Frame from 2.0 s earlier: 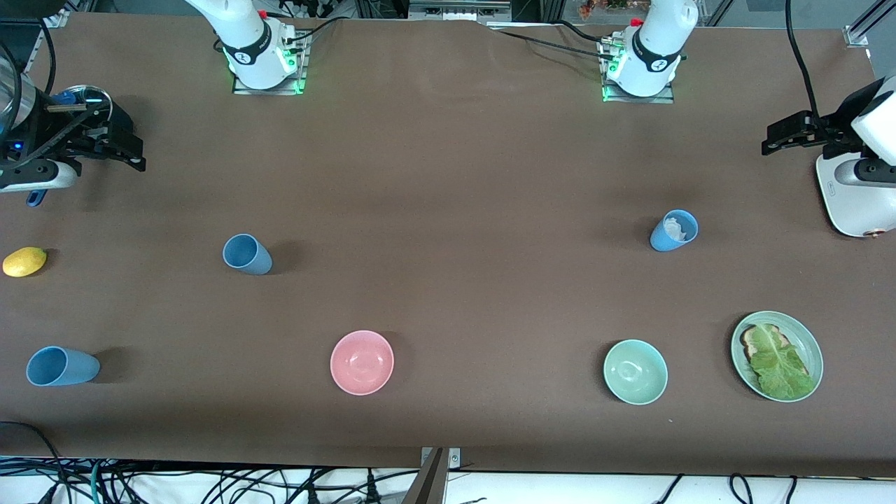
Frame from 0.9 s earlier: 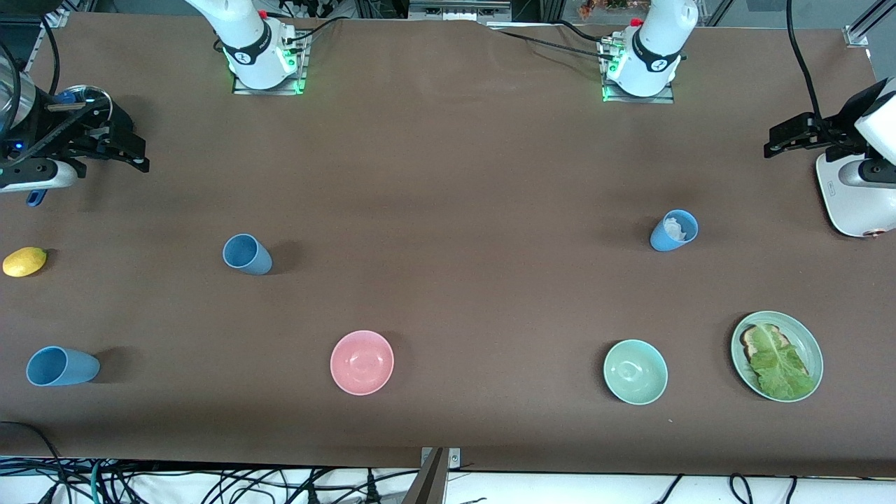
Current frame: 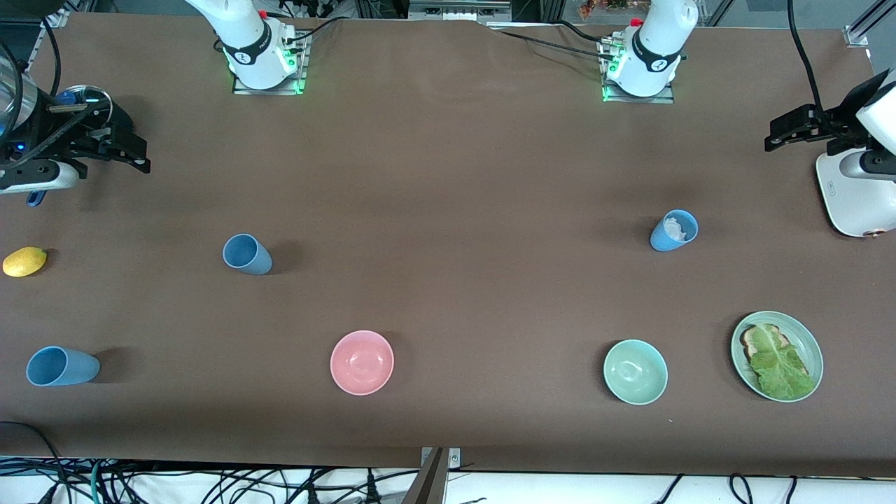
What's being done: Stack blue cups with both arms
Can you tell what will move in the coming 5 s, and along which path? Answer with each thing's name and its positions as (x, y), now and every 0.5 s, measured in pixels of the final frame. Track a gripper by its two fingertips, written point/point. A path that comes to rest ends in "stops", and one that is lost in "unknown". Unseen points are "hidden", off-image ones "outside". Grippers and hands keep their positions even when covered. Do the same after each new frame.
robot's left gripper: (768, 145)/(826, 148) (767, 144)/(825, 148) (767, 144)/(825, 148) (767, 144)/(825, 148) (766, 144)/(825, 148) (776, 142)/(834, 150) (781, 144)/(836, 151) (760, 167)/(811, 174) (734, 194)/(780, 200) (712, 210)/(755, 215) (697, 218)/(737, 223)
robot's right gripper: (88, 173)/(145, 168) (75, 174)/(134, 169) (79, 178)/(138, 174) (79, 179)/(138, 174) (79, 179)/(138, 174) (79, 179)/(138, 174) (79, 179)/(138, 174) (78, 179)/(137, 174) (73, 181)/(131, 178) (67, 185)/(125, 184) (86, 199)/(141, 197)

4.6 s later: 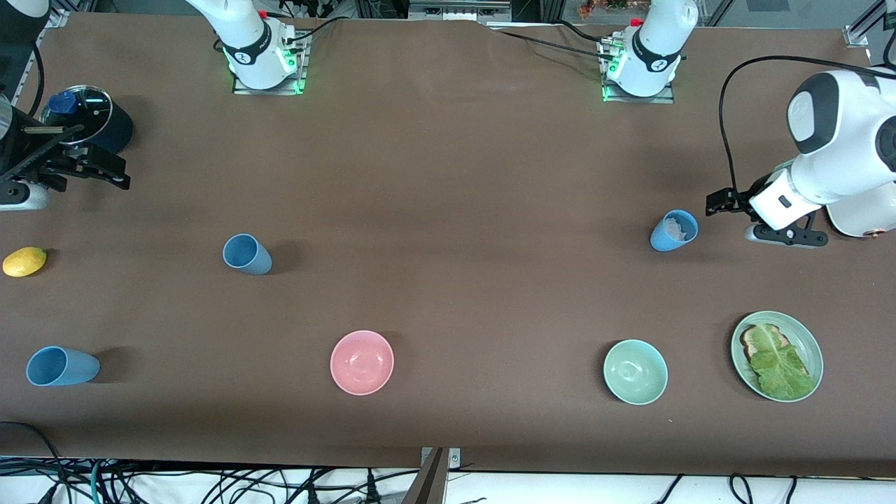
blue cup with white contents: (675, 231) (675, 231) (675, 231) (675, 231) (675, 231) (678, 232) (684, 232) (684, 228) (675, 226) (606, 220) (515, 210)
robot's left gripper: (710, 211)/(752, 217) (696, 219)/(736, 224) (687, 223)/(725, 227) (681, 229)/(718, 234) (678, 234)/(712, 238) (690, 238)/(697, 238) (695, 238)/(697, 238) (716, 229)/(718, 230) (706, 231)/(709, 232) (611, 218)/(614, 218) (524, 204)/(526, 203)
robot's right gripper: (67, 186)/(125, 184) (90, 201)/(145, 199) (103, 225)/(156, 223) (136, 243)/(184, 240) (164, 249)/(208, 247) (185, 249)/(225, 247) (193, 255)/(231, 252) (200, 258)/(233, 256) (206, 259)/(232, 258) (213, 260)/(232, 259) (216, 260)/(231, 259)

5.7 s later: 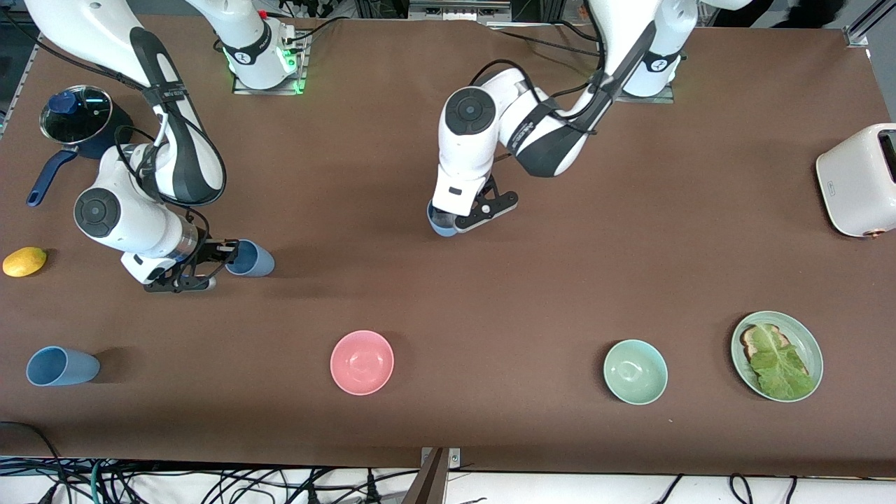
empty blue cup: (249, 258) (248, 259) (249, 261) (252, 261) (254, 255) (250, 239) (261, 221) (313, 211) (376, 202) (427, 208) (447, 221)
blue cup with white contents: (445, 216) (447, 232) (447, 240) stops
robot's left gripper: (460, 209)/(462, 208) (460, 225)/(462, 224) (459, 235)/(461, 234) (458, 236)/(461, 235) (448, 245)/(472, 233) (439, 246)/(474, 233) (444, 242)/(484, 232) (470, 227)/(514, 218) (498, 222)/(547, 216) (544, 227)/(596, 225) (632, 248)/(689, 253)
robot's right gripper: (225, 260)/(229, 260) (226, 261)/(228, 261) (224, 265)/(226, 265) (227, 266)/(229, 266) (232, 261)/(234, 261) (225, 244)/(227, 244) (229, 225)/(231, 225) (273, 211)/(275, 211) (344, 200)/(346, 201) (413, 202)/(415, 203) (425, 214)/(427, 214)

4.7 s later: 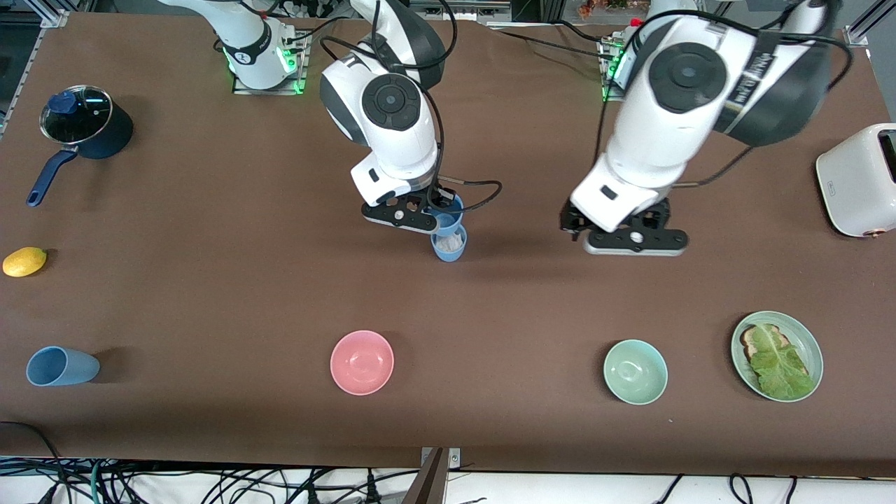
empty blue cup: (445, 214) (448, 227) (449, 229) stops
robot's left gripper: (577, 236)/(631, 237) (670, 250)/(730, 256) (749, 250)/(812, 255) (790, 237)/(854, 243) (790, 200)/(851, 205) (803, 182)/(864, 184) (796, 165)/(856, 165) (775, 161)/(835, 163) stops
robot's right gripper: (422, 209)/(424, 210) (424, 218)/(426, 218) (427, 224)/(429, 224) (427, 225)/(433, 226) (404, 226)/(433, 234) (286, 223)/(324, 224) (171, 202)/(223, 199) (112, 169)/(167, 164) (101, 181)/(156, 175) (87, 184)/(140, 181) (84, 185)/(138, 181)

